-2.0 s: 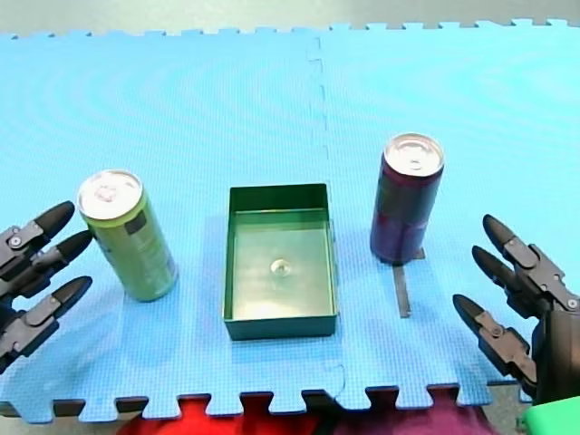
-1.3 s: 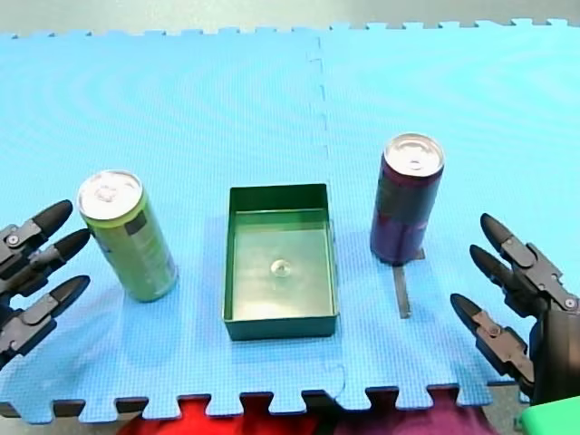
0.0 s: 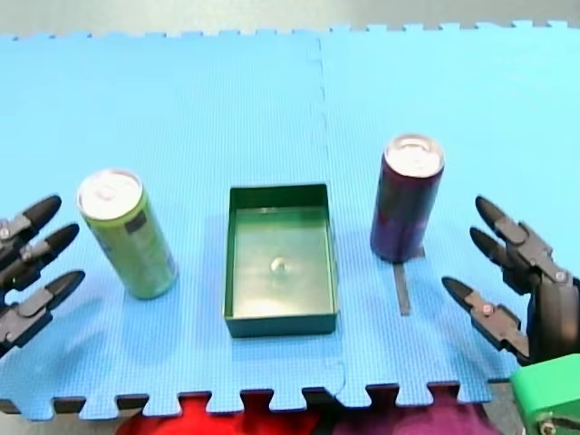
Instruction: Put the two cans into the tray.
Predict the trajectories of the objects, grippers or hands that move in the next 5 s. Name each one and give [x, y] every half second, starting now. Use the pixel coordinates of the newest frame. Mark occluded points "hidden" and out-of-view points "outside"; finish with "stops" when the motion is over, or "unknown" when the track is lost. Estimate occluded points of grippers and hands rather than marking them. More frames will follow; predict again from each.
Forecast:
purple drink can: [405, 201] [405, 201] [405, 201] [405, 201] [401, 199] [392, 199] [386, 202] [394, 201] [398, 200] [402, 201] [405, 201]
robot's left hand: [76, 262] [80, 263] [80, 262] [80, 262] [79, 263] [79, 262] [77, 262] [74, 262] [63, 260] [53, 260] [54, 261]
robot's right hand: [446, 258] [435, 240] [428, 225] [418, 222] [410, 218] [399, 215] [399, 216] [401, 223] [433, 221] [444, 222] [435, 233]

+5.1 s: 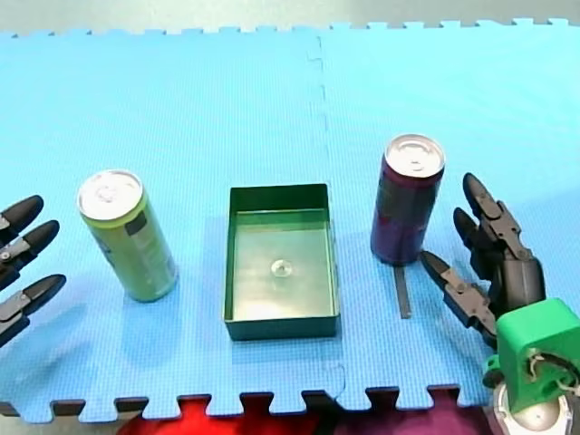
robot's right hand: [437, 236] [429, 245] [416, 250] [413, 256] [419, 256] [421, 239] [416, 225] [403, 217] [399, 216] [399, 218] [412, 218]

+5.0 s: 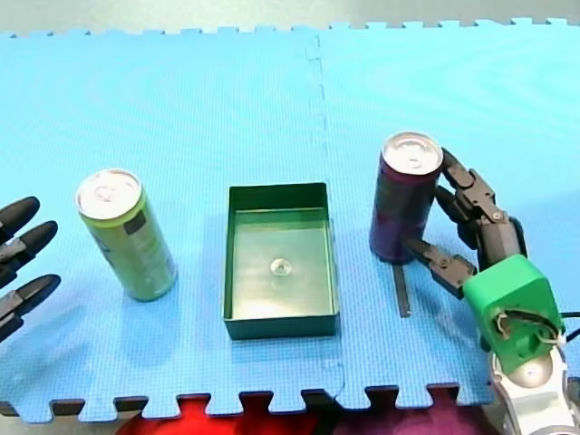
robot's right hand: [412, 218] [414, 210] [406, 208] [407, 213] [404, 217] [399, 219] [397, 226] [401, 234] [399, 236] [398, 230] [389, 217]

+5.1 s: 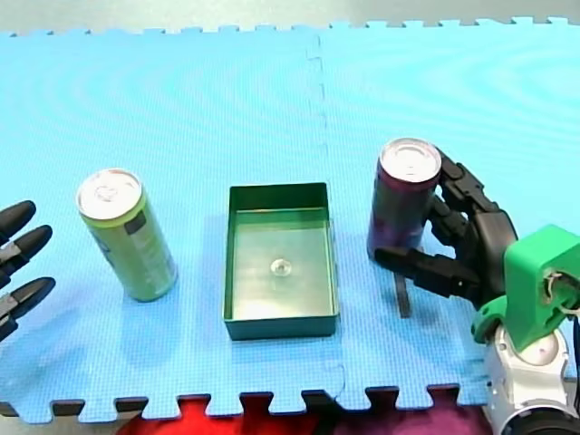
purple drink can: [401, 204] [400, 203] [398, 202] [392, 201] [383, 199] [388, 196] [394, 196] [398, 190] [401, 156] [396, 140] [386, 134]
robot's right hand: [387, 215] [382, 211] [377, 208] [370, 202] [366, 197] [372, 189] [379, 189] [381, 184] [385, 146] [378, 134] [368, 130]

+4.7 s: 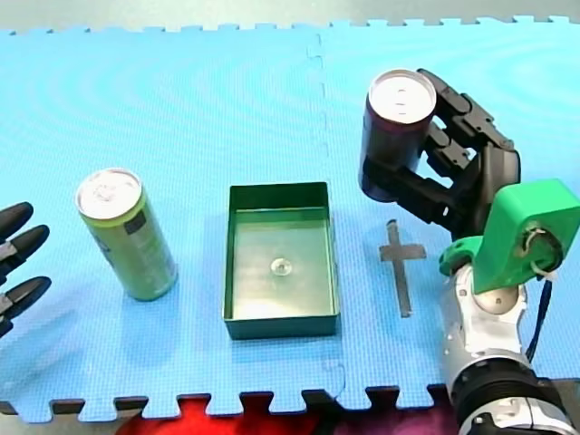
purple drink can: [394, 137] [378, 131] [358, 124] [340, 120] [316, 123] [304, 131] [301, 142] [300, 154] [300, 154] [297, 151] [288, 148]
robot's left hand: [40, 265] [42, 265] [47, 264] stops
robot's right hand: [375, 131] [360, 126] [339, 119] [321, 117] [299, 121] [285, 129] [280, 140] [280, 152] [276, 150] [272, 145] [263, 142]

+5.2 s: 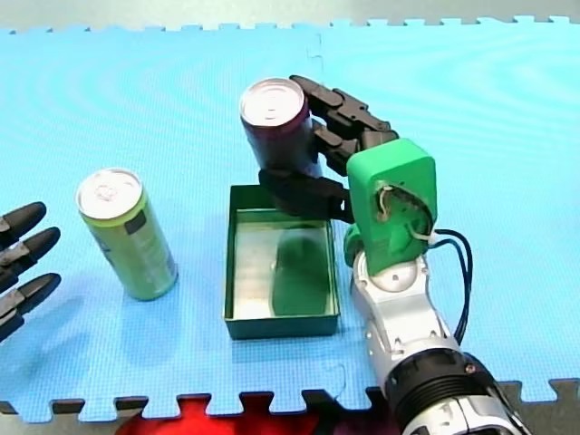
purple drink can: [285, 147] [280, 152] [279, 165] [281, 183] [279, 194] [287, 199] [294, 204] [298, 203] [299, 204] [296, 205] [290, 205]
robot's left hand: [51, 262] [50, 262] [48, 264] [47, 267] [45, 267] [42, 268] [40, 269] [39, 270] [38, 271] stops
robot's right hand: [260, 144] [256, 148] [255, 161] [255, 178] [256, 188] [265, 200] [271, 199] [273, 195] [273, 196] [269, 201] [261, 191]

